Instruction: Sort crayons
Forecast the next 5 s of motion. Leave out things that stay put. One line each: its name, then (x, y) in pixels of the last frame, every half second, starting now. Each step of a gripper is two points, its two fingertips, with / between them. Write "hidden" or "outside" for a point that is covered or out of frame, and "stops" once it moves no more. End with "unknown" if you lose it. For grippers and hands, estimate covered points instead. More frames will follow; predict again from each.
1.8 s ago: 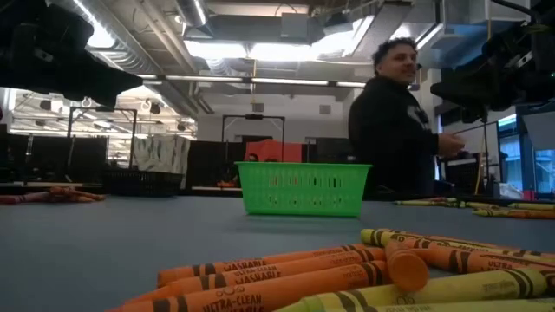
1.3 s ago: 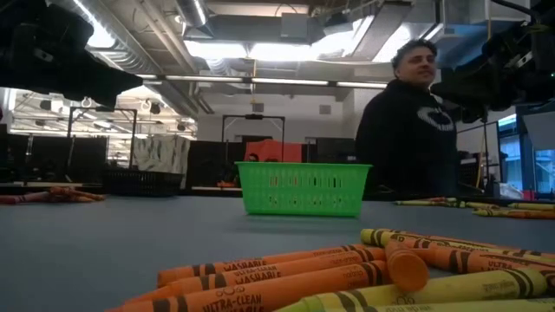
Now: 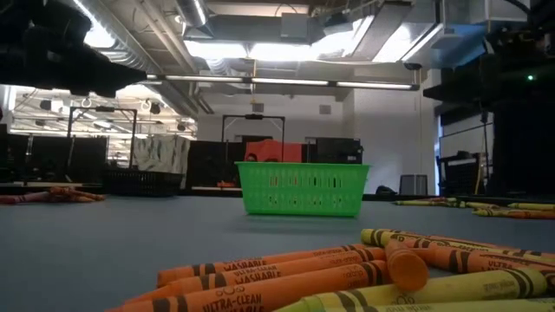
yellow crayon: (415, 203) (415, 203) (415, 203) (415, 203) (415, 203) (415, 203) (415, 203) (416, 204) (416, 204) (403, 190) (369, 155)
robot's left gripper: (147, 73)/(147, 73) (150, 42)/(150, 42) (148, 29)/(148, 29) (162, 47)/(162, 47) (191, 55)/(191, 55) (201, 49)/(201, 49) (202, 45)/(202, 45) stops
robot's right gripper: (423, 94)/(423, 94) (398, 133)/(398, 133) (394, 172)/(395, 170) (399, 186)/(398, 184) (400, 204)/(398, 202) (399, 202)/(399, 202) (390, 190)/(390, 190) (400, 193)/(399, 192) (410, 206)/(407, 205) (409, 210)/(409, 210) (383, 178)/(383, 178)

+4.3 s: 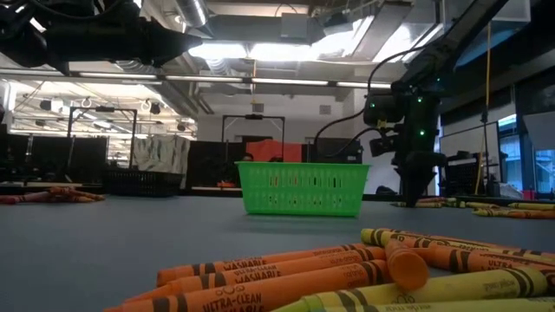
yellow crayon: (416, 205) (383, 169) (349, 134) (306, 86) (286, 70) (281, 68) (279, 70) (232, 114) (177, 143) (163, 159) hidden
robot's left gripper: (202, 42)/(202, 42) (201, 39)/(201, 39) (201, 48)/(203, 44) (240, 71)/(242, 68) (282, 84)/(283, 79) (288, 73)/(288, 71) (286, 76)/(286, 76) (223, 111)/(223, 112) (170, 146)/(170, 146) (157, 164)/(158, 165) (165, 154)/(169, 158)
robot's right gripper: (410, 210)/(408, 209) (401, 201)/(401, 201) (343, 132)/(343, 132) (295, 69)/(295, 69) (282, 60)/(282, 60) (278, 62)/(278, 62) (279, 59)/(278, 61) (331, 89)/(334, 89) (353, 118)/(355, 116) (357, 122)/(358, 119) (366, 134)/(368, 131)

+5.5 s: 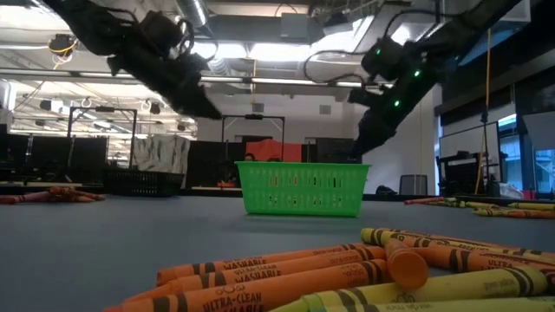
yellow crayon: (458, 204) (458, 204) (458, 204) (458, 204) (458, 204) (458, 204) (458, 204) (460, 198) (465, 193) (392, 161) (315, 124)
robot's left gripper: (223, 114)/(226, 112) (252, 100)/(253, 98) (249, 105)/(251, 104) (249, 104)/(251, 103) (249, 105)/(251, 104) (249, 104)/(251, 104) (249, 104)/(251, 104) (249, 104)/(251, 104) (249, 104)/(251, 104) (254, 105)/(256, 104) (270, 111)/(271, 110)
robot's right gripper: (348, 159)/(351, 156) (332, 178)/(336, 176) (354, 167)/(356, 165) (332, 190)/(334, 187) (375, 174)/(376, 172) (457, 187)/(447, 184) (455, 200)/(442, 195) (451, 204)/(446, 203) (445, 196)/(445, 196) (363, 149)/(363, 149) (305, 98)/(305, 98)

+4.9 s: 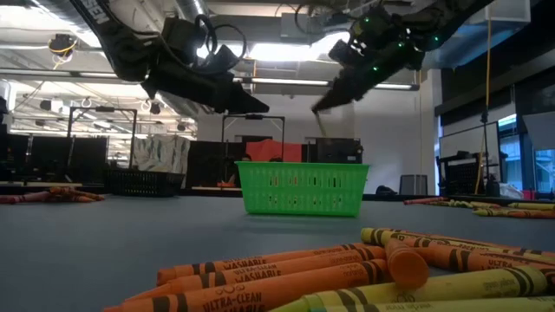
yellow crayon: (321, 127) (290, 114) (288, 111) (287, 107) (241, 120) (196, 137) (160, 154) hidden hidden hidden hidden
robot's left gripper: (267, 110)/(269, 109) (283, 105)/(285, 104) (287, 103)/(288, 102) (289, 100)/(289, 100) (269, 112)/(269, 112) (185, 138)/(185, 138) (155, 160)/(155, 160) (150, 161)/(152, 165) (218, 114)/(220, 114) (267, 89)/(266, 86) (266, 108)/(267, 107)
robot's right gripper: (311, 106)/(311, 106) (283, 90)/(283, 90) (280, 87)/(280, 87) (278, 79)/(278, 80) (303, 67)/(303, 71) (374, 103)/(376, 102) (384, 111)/(386, 109) (385, 112)/(387, 109) (390, 132)/(393, 129) (414, 171)/(413, 167) (421, 197)/(417, 191)

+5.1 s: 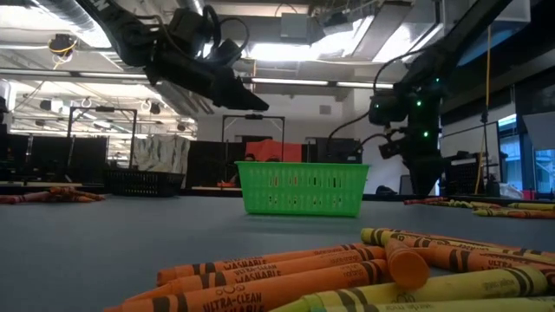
red crayon: (425, 201) (420, 197) (395, 171) (342, 141) (314, 154) (308, 189) (305, 205) stops
robot's right gripper: (421, 200)/(417, 195) (417, 202)/(416, 202) (384, 166)/(384, 166) (328, 130)/(327, 130) (307, 155)/(307, 155) (308, 170)/(306, 170) (364, 110)/(360, 112) (394, 134)/(396, 130) (411, 165)/(411, 159) (428, 183)/(423, 178) (420, 186)/(415, 183)

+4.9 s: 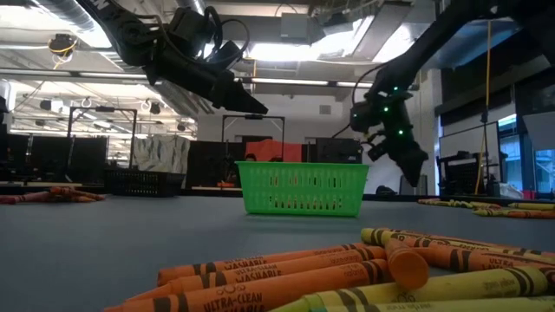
robot's right gripper: (417, 186)/(413, 181) (429, 195)/(423, 192) (427, 187)/(421, 184) (425, 177)/(427, 176) (434, 198)/(440, 196) (429, 200)/(435, 196) (427, 202)/(434, 200) (433, 205)/(439, 202) (427, 201)/(435, 200) (427, 196)/(434, 195) (439, 203)/(446, 201)

